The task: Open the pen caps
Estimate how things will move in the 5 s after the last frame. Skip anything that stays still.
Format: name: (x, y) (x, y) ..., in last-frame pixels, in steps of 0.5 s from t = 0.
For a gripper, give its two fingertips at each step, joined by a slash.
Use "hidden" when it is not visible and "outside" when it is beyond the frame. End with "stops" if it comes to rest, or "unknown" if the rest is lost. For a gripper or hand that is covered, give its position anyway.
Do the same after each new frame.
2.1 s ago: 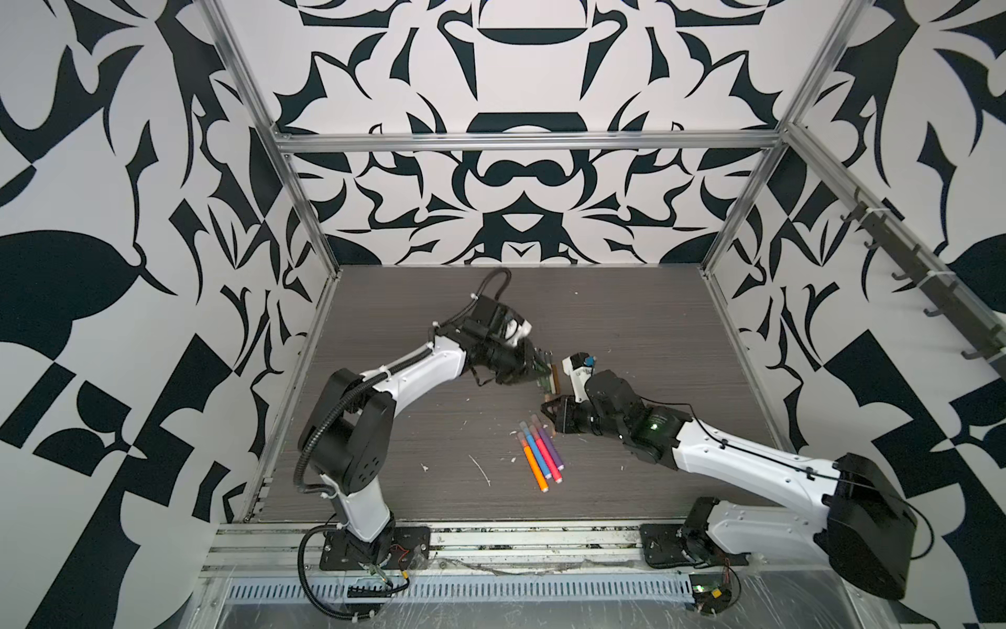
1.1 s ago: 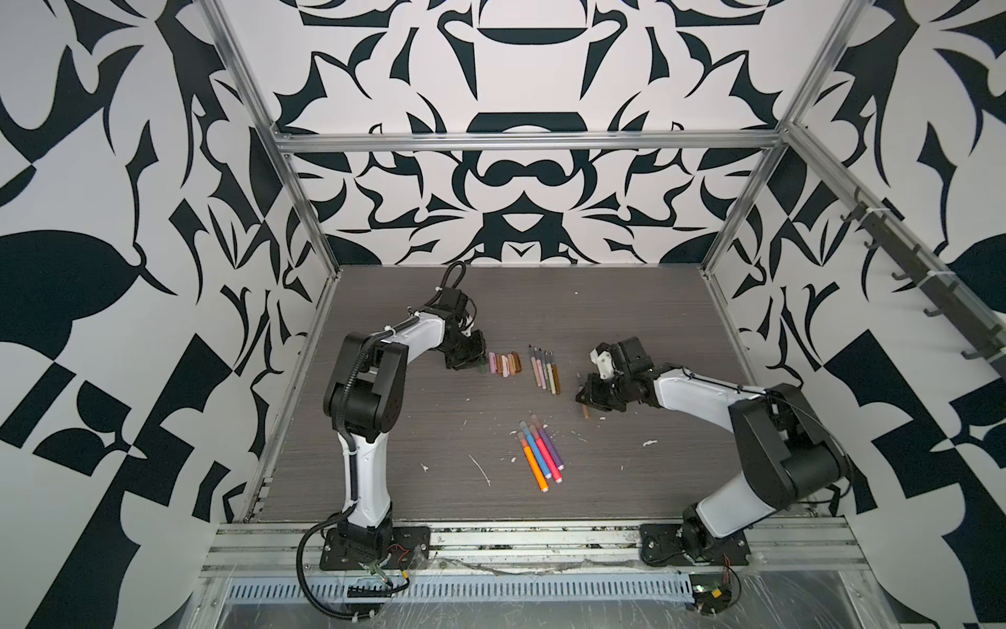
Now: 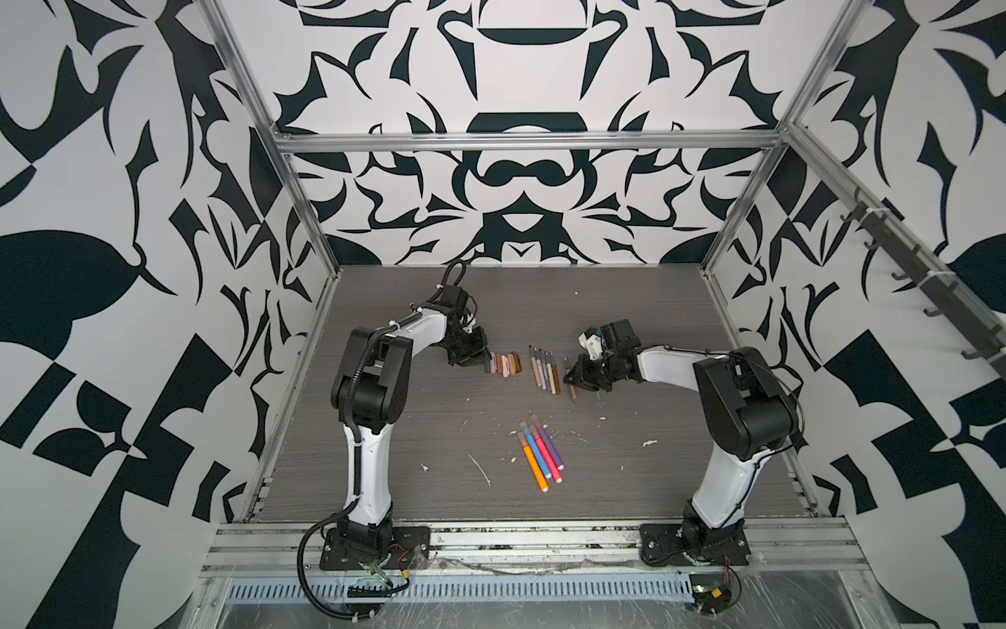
purple marker: (550, 445) (550, 445) (550, 445) (550, 445) (550, 445) (550, 445) (550, 445) (551, 433) (546, 423) stops
translucent purple cap: (536, 421) (536, 421) (536, 421) (536, 421) (536, 421) (536, 421) (536, 421) (542, 408) (538, 399) stops
robot's left gripper: (483, 361)/(491, 357) (487, 344)/(494, 340) (486, 355)/(493, 351) (486, 374)/(493, 369) (490, 376)/(497, 371) (491, 377)/(497, 373) (505, 387)/(513, 382) (531, 407)/(539, 403) (534, 401)/(542, 397) stops
robot's right gripper: (564, 381)/(566, 382) (560, 376)/(562, 377) (558, 375)/(568, 379) (572, 423)/(581, 424) (550, 454)/(558, 452) (558, 451)/(565, 449) (561, 452)/(567, 450) (555, 441)/(560, 440) (545, 435)/(550, 434) (542, 434)/(547, 432) (539, 429)/(548, 427)

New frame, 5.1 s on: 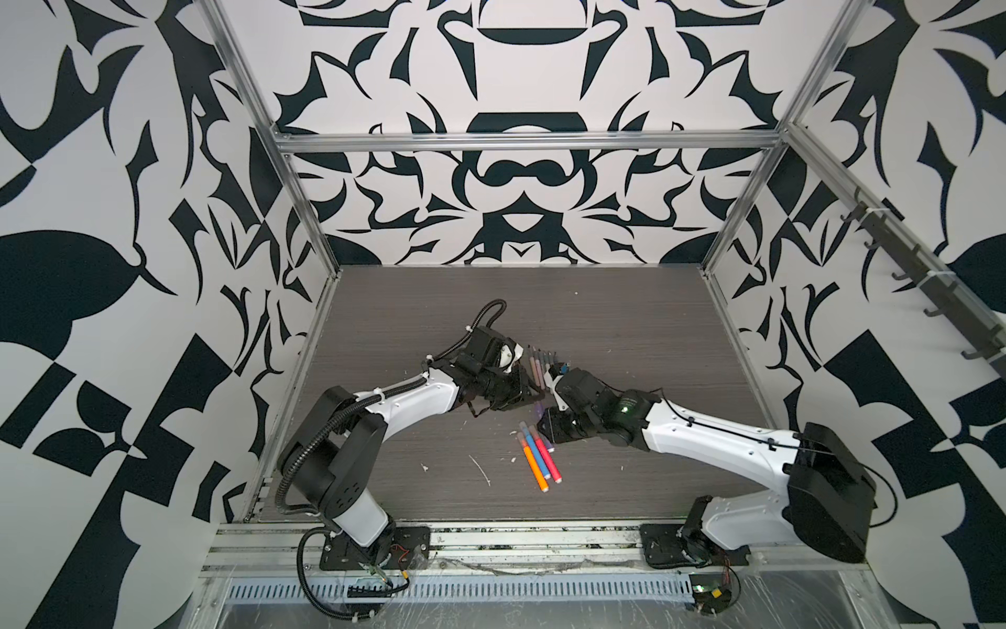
purple marker: (542, 418) (536, 410) (573, 436) (592, 423) (594, 411) (579, 387) (566, 371) stops
translucent purple cap: (534, 395) (528, 387) (481, 346) (476, 363) (480, 364) (481, 365) (481, 365) (481, 365) (481, 365) hidden hidden
robot's left gripper: (539, 398)/(543, 396) (531, 384)/(535, 382) (478, 351)/(482, 349) (473, 366)/(477, 364) (477, 364)/(483, 361) (478, 364)/(485, 360) (475, 365)/(483, 361) (474, 371)/(482, 366) (488, 389)/(496, 385) (501, 390)/(508, 387) (500, 392)/(508, 388)
robot's right gripper: (538, 427)/(547, 425) (530, 422)/(534, 422) (571, 434)/(575, 434) (584, 432)/(588, 432) (589, 420)/(593, 421) (567, 385)/(570, 386) (560, 374)/(565, 375) (557, 371)/(566, 374) (570, 417)/(581, 417) (554, 461)/(564, 458) (555, 457)/(566, 453)

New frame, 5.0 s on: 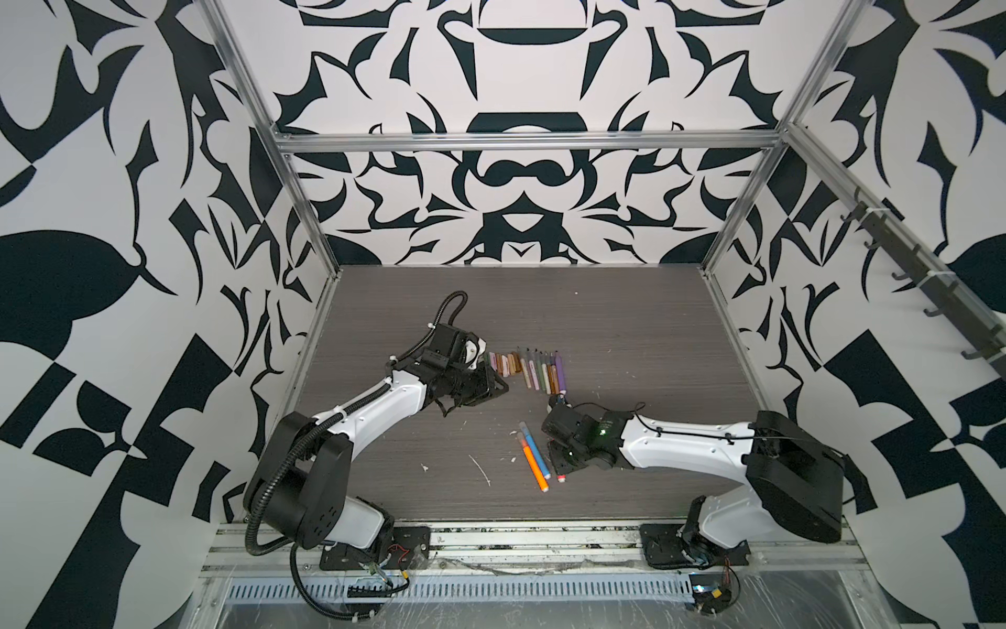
pink marker: (552, 456) hidden hidden hidden (558, 429) (556, 426) (554, 426) (552, 421) (565, 421) (588, 417) (590, 389)
translucent pink cap: hidden hidden hidden (550, 417) (549, 405) (548, 402) (546, 401) (544, 394) (514, 367) (472, 348) (472, 367)
robot's left gripper: (500, 392)/(508, 388) (500, 392)/(508, 388) (504, 393)/(511, 389) (517, 399)/(526, 394) (534, 407)/(543, 401) (542, 406)/(551, 400) (551, 401)/(554, 399) (553, 400)/(556, 397) (488, 311)/(491, 308) (469, 358)/(473, 355) (471, 369)/(474, 367)
robot's right gripper: (555, 457)/(566, 453) (560, 462)/(572, 458) (563, 470)/(573, 468) (566, 459)/(571, 458) (561, 449)/(566, 447) (556, 444)/(560, 443) (553, 441)/(562, 439) (547, 430)/(559, 428) (558, 449)/(562, 448) (587, 419)/(591, 420) (580, 391)/(584, 392)

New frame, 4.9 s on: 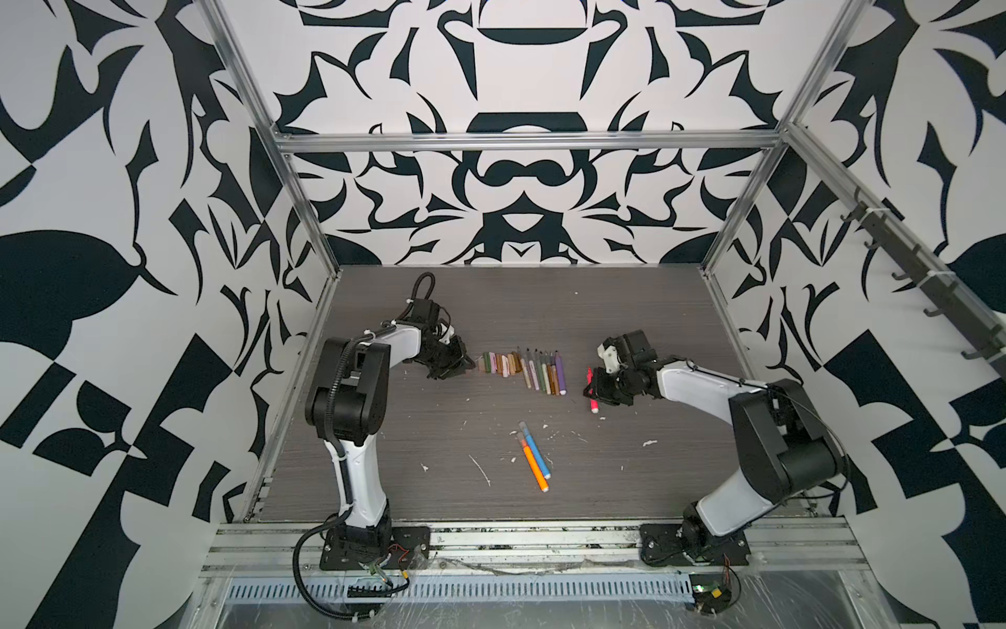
pink marker: (593, 390) (581, 385) (575, 381) (570, 376) stops
robot's left gripper: (470, 369)/(474, 366) (471, 370)/(477, 366) (471, 370)/(477, 365) (472, 370)/(478, 365) (470, 370)/(476, 365) (474, 382)/(480, 378) (448, 383)/(457, 380) (434, 389)/(446, 387) stops
robot's right gripper: (584, 394)/(588, 395) (571, 388)/(575, 389) (566, 385)/(569, 386) (563, 378)/(566, 379) (560, 376)/(567, 379) (575, 388)/(583, 391) (567, 463)/(576, 461) (555, 469)/(564, 467) (554, 469)/(564, 466) (542, 463)/(551, 460) (541, 462)/(549, 458)

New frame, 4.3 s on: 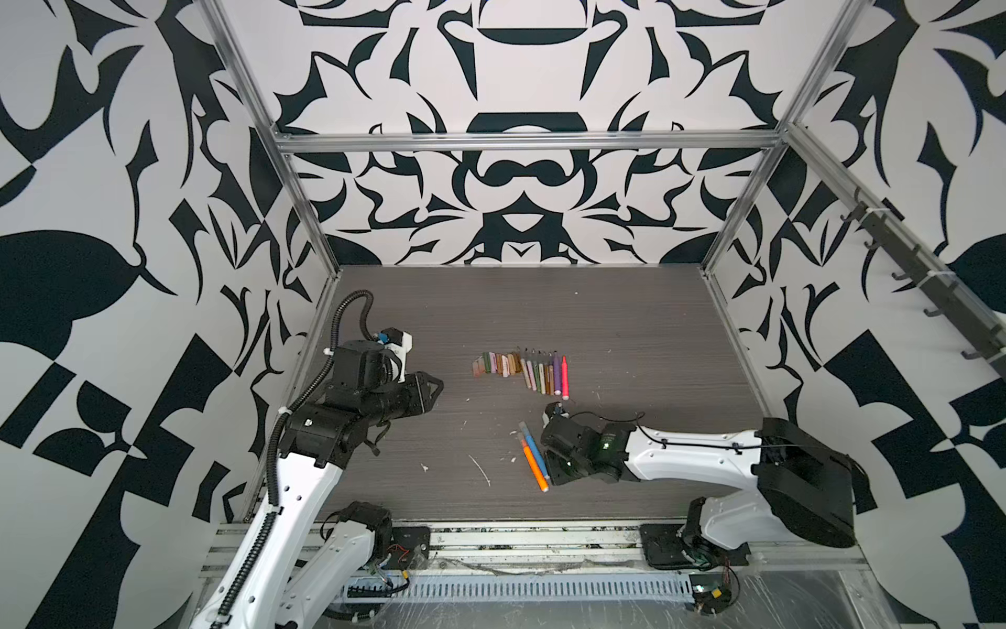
blue marker: (538, 453) hidden hidden hidden hidden hidden (540, 435) stops
translucent blue cap: (523, 428) (527, 426) (530, 425) (533, 423) (536, 424) (534, 419) (528, 409) (528, 406) (530, 406) (535, 404) (538, 403)
robot's left gripper: (430, 387)/(442, 385) (430, 387)/(442, 385) (430, 388)/(442, 386) (430, 389)/(442, 387) (430, 389)/(442, 387) (469, 394)/(481, 389) (513, 405)/(524, 400) (519, 405)/(531, 400) (535, 403)/(539, 401) stops
robot's right gripper: (548, 467)/(558, 464) (539, 463)/(548, 459) (547, 462)/(556, 459) (557, 458)/(566, 455) (556, 460)/(567, 457) (553, 457)/(558, 456) (542, 453)/(547, 452) (541, 451)/(545, 450) (540, 450)/(544, 449) (542, 444)/(552, 441) (541, 438)/(552, 436)

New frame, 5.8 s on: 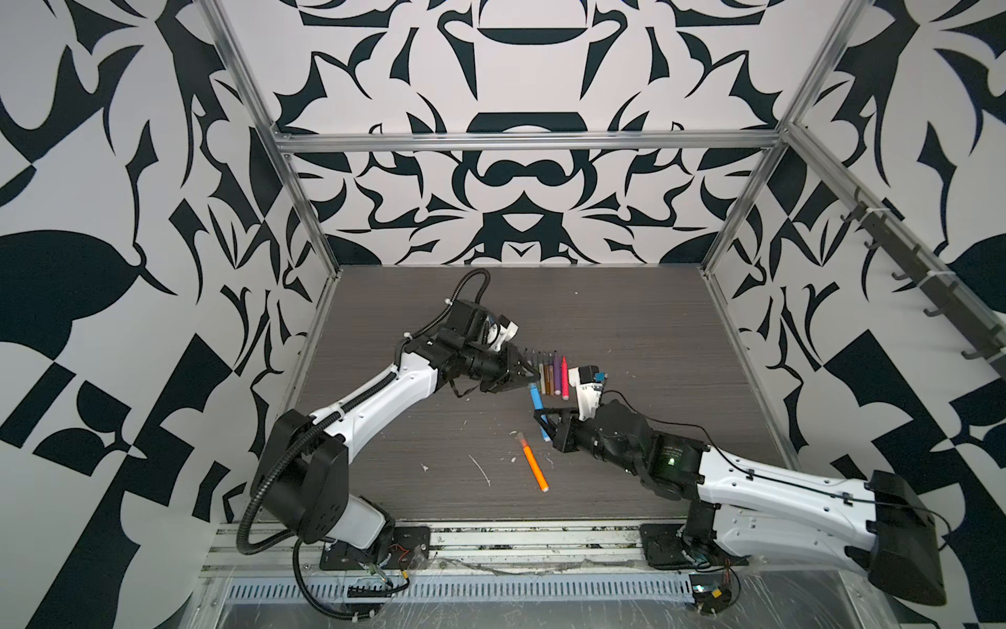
blue marker: (541, 409) (538, 409) (529, 427) (541, 458) (550, 456) (565, 444) (570, 441) (581, 429) (594, 403) (591, 382) (585, 373)
translucent blue cap: (531, 379) (525, 379) (507, 361) (473, 334) (467, 355) (465, 370) stops
robot's left gripper: (532, 376)/(536, 374) (525, 375)/(528, 371) (498, 352)/(502, 348) (467, 324)/(471, 320) (464, 350)/(468, 347) (464, 374)/(468, 371) (464, 367)/(470, 364) (463, 367)/(471, 362) (467, 367)/(474, 361) (463, 371)/(471, 365) (459, 344)/(468, 338)
robot's right gripper: (536, 419)/(539, 418) (534, 417)/(537, 417) (528, 438)/(531, 438) (540, 466)/(544, 465) (551, 461)/(555, 460) (566, 446)/(570, 446) (569, 448)/(573, 447) (573, 442)/(577, 442) (598, 406)/(602, 407) (586, 386)/(589, 387) (579, 379)/(583, 380)

